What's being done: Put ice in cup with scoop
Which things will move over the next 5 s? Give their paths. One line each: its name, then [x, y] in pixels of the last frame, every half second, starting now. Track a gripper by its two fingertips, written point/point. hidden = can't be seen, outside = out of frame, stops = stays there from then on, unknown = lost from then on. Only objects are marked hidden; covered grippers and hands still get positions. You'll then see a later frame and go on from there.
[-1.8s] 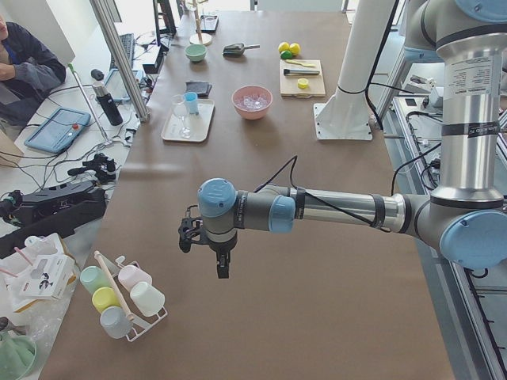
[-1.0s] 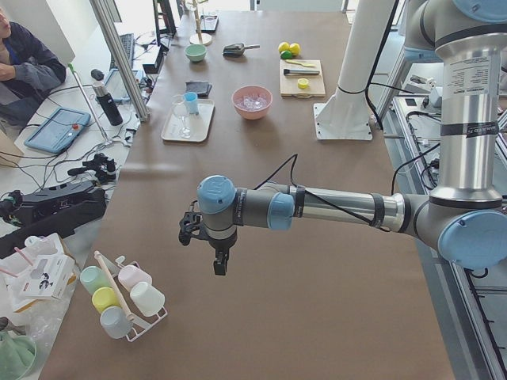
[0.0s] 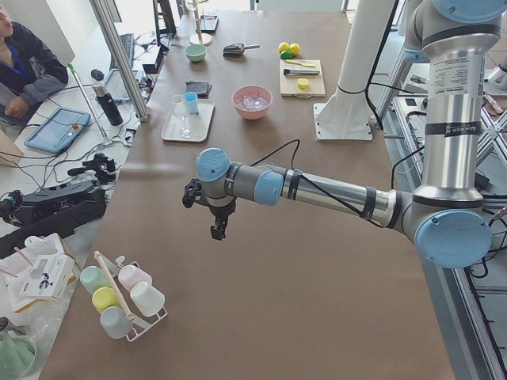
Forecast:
robot's left gripper: [222, 236]/[231, 213] [222, 193]/[235, 174] [237, 153]/[254, 140] [246, 139]/[264, 132] [237, 131]/[256, 129] [246, 121]/[264, 119] [244, 122]/[261, 119] [243, 123]/[260, 119] [248, 123]/[265, 119] stops
robot's right gripper: [258, 6]/outside [257, 11]/[255, 5] [253, 24]/[253, 19] [254, 33]/[254, 27] [254, 41]/[254, 34] [254, 45]/[254, 38] [253, 49]/[253, 42] [252, 54]/[251, 46] [252, 55]/[252, 48] [252, 54]/[252, 52] [252, 46]/[251, 44]

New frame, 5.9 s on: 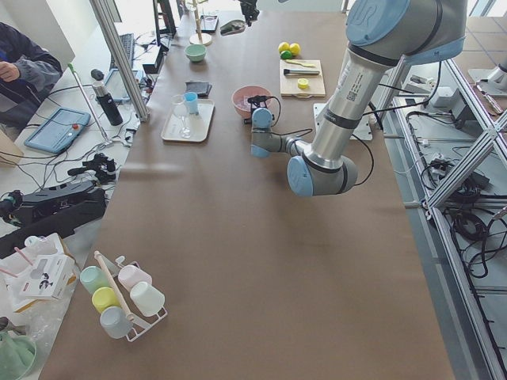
metal scoop: [235, 27] [240, 36] [246, 44] [248, 54] [247, 65] [247, 76] [247, 82] [249, 87] [250, 92] stops
robot's right gripper: [250, 30]/[248, 28] [252, 31]/[249, 30] [253, 29]/[249, 29] [247, 41]/[243, 41] [244, 52]/[240, 53] [246, 59]/[242, 60] [247, 61]/[243, 62] [249, 67]/[245, 68] [252, 74]/[249, 75] [253, 76]/[249, 76] [252, 80]/[248, 79]

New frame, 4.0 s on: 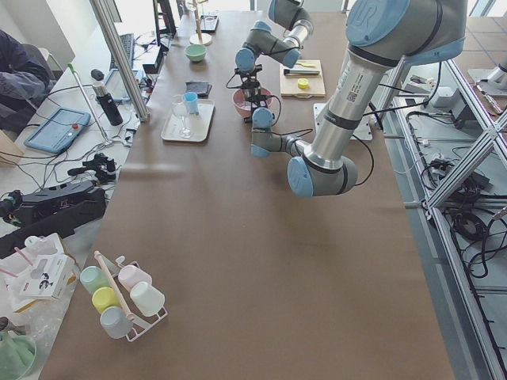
metal scoop: [250, 93] [249, 92] [249, 91] [248, 89] [249, 86] [252, 80] [255, 74] [251, 70] [246, 67] [242, 63] [234, 61]
robot's left gripper: [249, 120]/[266, 118] [249, 120]/[266, 118] [249, 121]/[266, 118] [249, 121]/[266, 119] [249, 121]/[266, 119] [250, 121]/[266, 119] [250, 121]/[267, 119] [249, 121]/[266, 119] [246, 121]/[264, 119] [246, 128]/[263, 124] [239, 142]/[256, 138]
robot's right gripper: [253, 74]/[249, 75] [253, 76]/[249, 76] [252, 80]/[248, 80] [252, 82]/[248, 81] [253, 82]/[249, 81] [257, 77]/[253, 76] [260, 70]/[256, 69] [255, 68]/[252, 66] [252, 68]/[248, 66] [250, 67]/[247, 66] [246, 64]/[243, 62]

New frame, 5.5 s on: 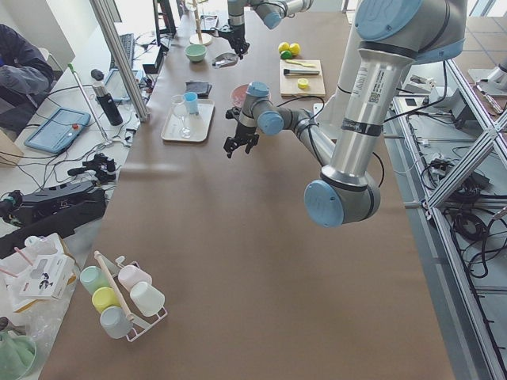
metal scoop: [227, 59] [217, 66] [208, 71] [200, 75] [196, 77] [195, 77] [197, 76] [198, 75] [200, 74] [200, 72] [198, 68]
robot's left gripper: [228, 159]/[245, 155] [214, 191]/[230, 180] [223, 234]/[233, 214] [233, 267]/[235, 240] [240, 282]/[237, 253] [243, 286]/[239, 257] [242, 287]/[239, 258] stops
robot's right gripper: [242, 62]/[239, 61] [236, 64]/[234, 63] [226, 66]/[223, 65] [219, 68]/[216, 67] [214, 71]/[211, 70] [213, 70]/[211, 68] [216, 67]/[213, 66] [217, 65]/[215, 64] [218, 61]/[215, 60] stops

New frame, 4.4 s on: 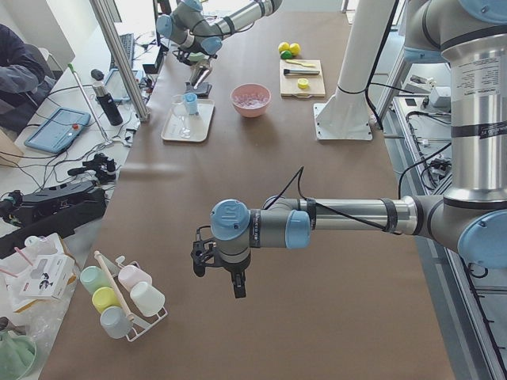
metal scoop: [200, 72] [199, 68] [199, 62] [211, 46] [222, 29] [231, 18] [236, 21] [241, 26] [244, 33] [246, 38] [248, 43]
robot's right gripper: [218, 60]/[216, 58] [218, 59]/[215, 58] [217, 51]/[214, 49] [227, 34]/[225, 33] [244, 24]/[243, 22] [251, 21]/[250, 19] [255, 26]/[254, 24] [258, 31]/[258, 30] [260, 39]/[260, 37] [264, 45]/[264, 44] [264, 48]/[264, 46]

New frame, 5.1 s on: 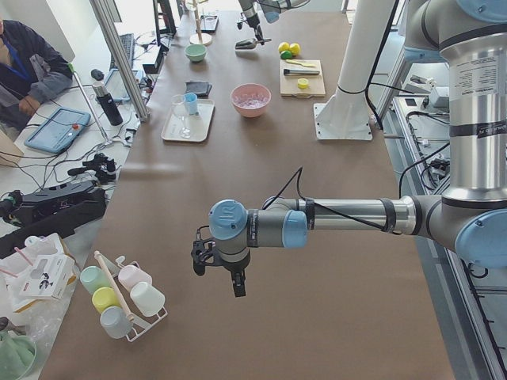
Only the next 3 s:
robot's right gripper: [264, 48]/[264, 46] [263, 49]/[263, 46] [257, 42]/[257, 36] [245, 9]/[246, 2] outside [256, 0]/outside [256, 1]/outside

